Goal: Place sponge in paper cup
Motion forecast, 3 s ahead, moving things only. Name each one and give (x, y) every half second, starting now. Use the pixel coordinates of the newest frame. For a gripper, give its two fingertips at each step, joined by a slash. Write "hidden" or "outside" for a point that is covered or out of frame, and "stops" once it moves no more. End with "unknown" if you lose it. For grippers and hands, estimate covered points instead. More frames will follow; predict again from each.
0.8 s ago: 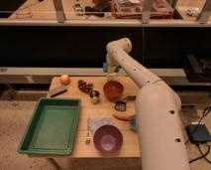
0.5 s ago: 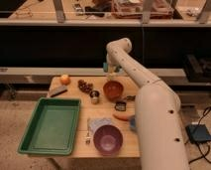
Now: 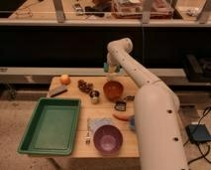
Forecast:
robot's right gripper: (109, 67)/(108, 63) (109, 67)/(108, 63) (108, 68)/(107, 63) (109, 73)/(107, 58) (110, 73)/(107, 56) (110, 73)/(107, 56) (112, 72)/(109, 56)

